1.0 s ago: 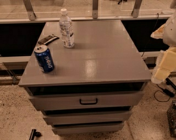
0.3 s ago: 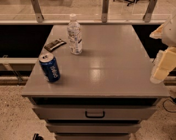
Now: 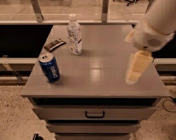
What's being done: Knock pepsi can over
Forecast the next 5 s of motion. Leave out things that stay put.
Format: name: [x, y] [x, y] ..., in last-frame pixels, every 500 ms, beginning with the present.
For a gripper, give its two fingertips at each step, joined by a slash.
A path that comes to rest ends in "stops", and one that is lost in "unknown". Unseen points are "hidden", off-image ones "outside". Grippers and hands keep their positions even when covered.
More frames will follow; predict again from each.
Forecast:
robot gripper with yellow fingers: [130, 82]/[125, 40] [120, 81]/[113, 39] [111, 78]/[103, 37] [93, 71]/[82, 33] [92, 72]/[81, 34] [82, 72]/[75, 38] [73, 72]/[69, 39] [65, 72]/[62, 39] [56, 72]/[55, 40] [50, 77]/[48, 43] [47, 82]/[46, 48]

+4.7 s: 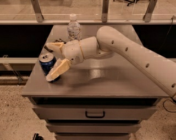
blue pepsi can: [50, 68] [50, 68] [50, 68] [50, 67] [49, 67] [52, 64] [60, 61] [70, 60] [79, 60] [89, 60] [94, 61]
robot gripper with yellow fingers: [48, 79]/[47, 45] [47, 83]/[46, 50] [47, 86]/[47, 53] [48, 85]/[49, 57] [48, 78]/[50, 63] [50, 74]/[52, 59] [59, 72]/[60, 57] [70, 71]/[70, 56] [81, 69]/[79, 55] [92, 68]/[89, 54] [98, 69]/[94, 55]

